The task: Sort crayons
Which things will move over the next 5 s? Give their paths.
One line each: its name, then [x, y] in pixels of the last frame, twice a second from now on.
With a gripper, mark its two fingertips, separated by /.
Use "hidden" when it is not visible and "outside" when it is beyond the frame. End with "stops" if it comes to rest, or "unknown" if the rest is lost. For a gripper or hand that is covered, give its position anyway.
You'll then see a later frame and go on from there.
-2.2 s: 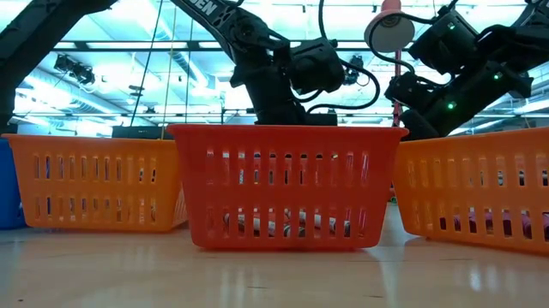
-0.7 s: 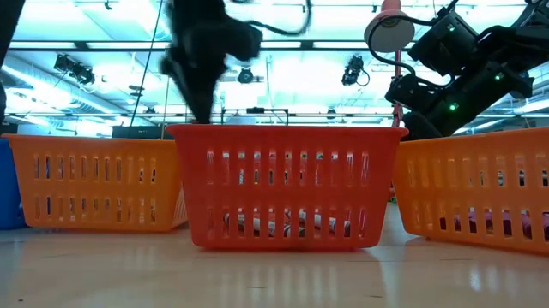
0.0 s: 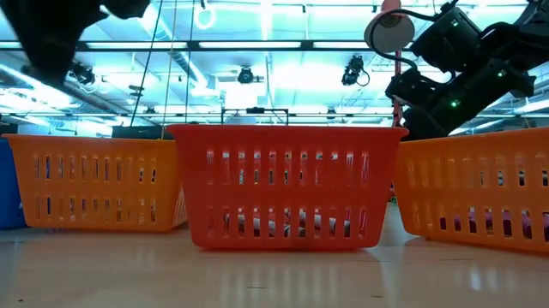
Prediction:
robot's left gripper: [52, 86]/[55, 86] [30, 132]/[33, 133] [7, 156]/[17, 159] [85, 114]/[99, 111] [239, 108]/[241, 107] [247, 163]/[234, 166] [246, 188]/[232, 192] [245, 202]/[234, 205] [250, 197]/[240, 199] [245, 190]/[235, 192] [242, 206]/[231, 208]
robot's right gripper: [371, 165]/[373, 165] [371, 162]/[372, 162] [371, 162]/[372, 162] [371, 161]/[372, 161] [369, 160]/[370, 159] [364, 152]/[364, 152] stops

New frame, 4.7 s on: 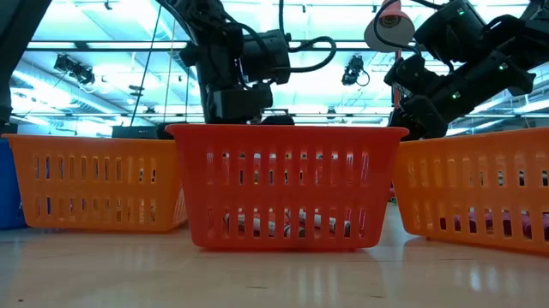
robot's left gripper: [245, 192]/[234, 194] [241, 208]/[230, 209] [227, 209]/[227, 209] [218, 186]/[218, 186] [238, 165]/[237, 165] [290, 146]/[289, 146] [303, 142]/[305, 141] [311, 144]/[311, 144] [300, 134]/[300, 133] [295, 141]/[296, 140] [293, 147]/[294, 145]
robot's right gripper: [363, 152]/[363, 151] [363, 152]/[363, 151] [363, 152]/[363, 152] [365, 155]/[365, 154] [377, 176]/[379, 177] [379, 179]/[382, 181] [367, 168]/[370, 171] [371, 167]/[370, 168] [368, 184]/[369, 184] [381, 205]/[384, 205] [376, 201]/[374, 199]

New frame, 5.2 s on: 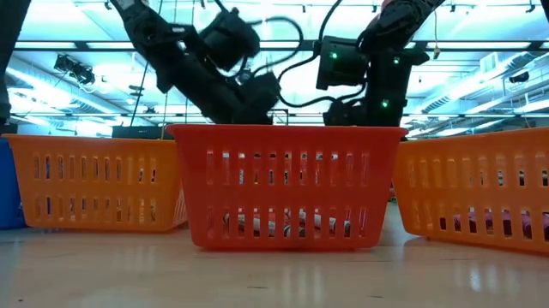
robot's left gripper: [288, 163]/[290, 163] [273, 175]/[279, 175] [260, 197]/[268, 197] [257, 206]/[262, 206] [254, 204]/[255, 204] [254, 167]/[255, 166] [219, 128]/[218, 125] [175, 142]/[170, 141] [207, 145]/[186, 155] [273, 128]/[271, 131] [290, 170]/[298, 172]
robot's right gripper: [367, 195]/[366, 192] [345, 195]/[344, 192] [343, 194]/[343, 191] [345, 195]/[344, 192] [352, 200]/[351, 197] [354, 202]/[353, 198] [356, 203]/[355, 199] [356, 203]/[355, 200] [354, 202]/[353, 199] [354, 202]/[353, 199] [360, 206]/[359, 203]

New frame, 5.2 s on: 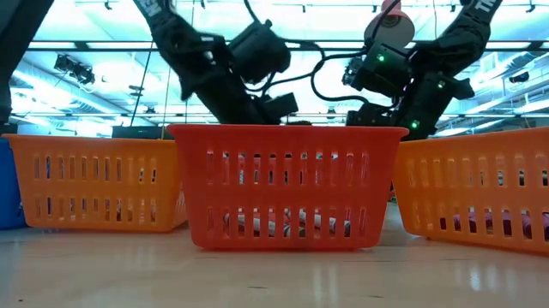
robot's left gripper: [288, 178]/[301, 181] [284, 193]/[299, 194] [284, 210]/[293, 212] [281, 205]/[282, 205] [268, 162]/[270, 162] [189, 134]/[191, 133] [94, 114]/[95, 112] [37, 139]/[41, 138] [12, 165]/[31, 164] [121, 116]/[127, 117] [166, 106]/[166, 116]
robot's right gripper: [362, 209]/[361, 206] [361, 209]/[359, 206] [360, 209]/[359, 206] [362, 210]/[361, 207] [363, 211]/[361, 208] [366, 214]/[364, 210] [355, 195]/[353, 192] [335, 179]/[334, 175] [328, 172]/[328, 169] [315, 156]/[316, 153] [301, 130]/[301, 130]

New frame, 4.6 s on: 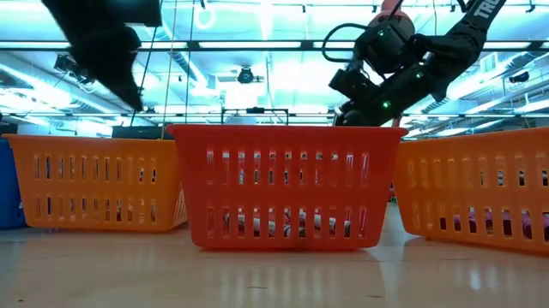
robot's left gripper: [136, 108]/[140, 112] [171, 114]/[170, 125] [197, 136]/[195, 146] [218, 139]/[216, 147] [231, 145]/[230, 153] [247, 107]/[249, 111] [248, 104]/[250, 105] [248, 113]/[248, 115] stops
robot's right gripper: [312, 153]/[313, 150] [300, 127]/[300, 127] [292, 120]/[291, 120] [293, 124]/[293, 124] [290, 122]/[291, 122] [295, 143]/[296, 144] [350, 154]/[355, 160] [399, 176]/[408, 181] [424, 188]/[430, 192] [426, 196]/[433, 200] [440, 216]/[446, 215]

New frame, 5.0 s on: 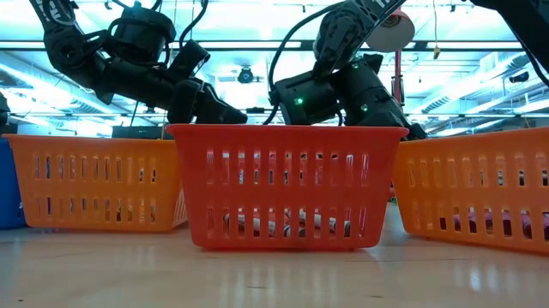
gray-wrapped crayon: hidden hidden hidden hidden [318, 119] [286, 96] [255, 72] [241, 66] [238, 71] [213, 83] [140, 91]
robot's left gripper: [247, 117]/[247, 119] [247, 118]/[247, 120] [247, 118]/[247, 120] [245, 122]/[245, 124] [245, 126]/[244, 126] [250, 106]/[252, 101] [253, 83]/[255, 77] [254, 71]/[255, 70] [254, 73]/[255, 71] [225, 91]/[225, 89] [164, 107]/[164, 101]
robot's right gripper: [440, 216]/[446, 215] [431, 218]/[432, 218] [403, 209]/[404, 209] [361, 176]/[362, 176] [309, 110]/[310, 111] [254, 61]/[255, 63] [239, 47]/[240, 49] [239, 47]/[239, 48] [251, 58]/[254, 65] [267, 89]/[270, 92] [302, 136]/[305, 133]

